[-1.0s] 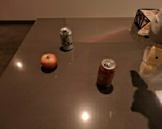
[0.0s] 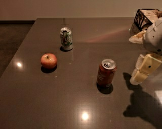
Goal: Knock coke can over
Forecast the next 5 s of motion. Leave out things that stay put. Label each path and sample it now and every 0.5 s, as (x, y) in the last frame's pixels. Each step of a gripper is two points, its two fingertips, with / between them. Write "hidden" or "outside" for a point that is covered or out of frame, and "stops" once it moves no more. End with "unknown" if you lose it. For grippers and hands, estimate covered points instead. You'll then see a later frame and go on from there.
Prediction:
red coke can: (107, 73) (107, 73) (107, 73) (106, 74) (106, 76) (109, 70) (109, 70) (109, 70) (109, 71) (108, 72) (109, 73)
robot gripper: (132, 82)/(130, 40) (116, 89)/(116, 46) (106, 88)/(108, 52) (100, 85)/(104, 58) (100, 78)/(102, 62) (102, 73)/(103, 57) (102, 75)/(101, 58) (103, 77)/(100, 60) (104, 78)/(101, 62) (103, 81)/(100, 64) (102, 83)/(99, 67)

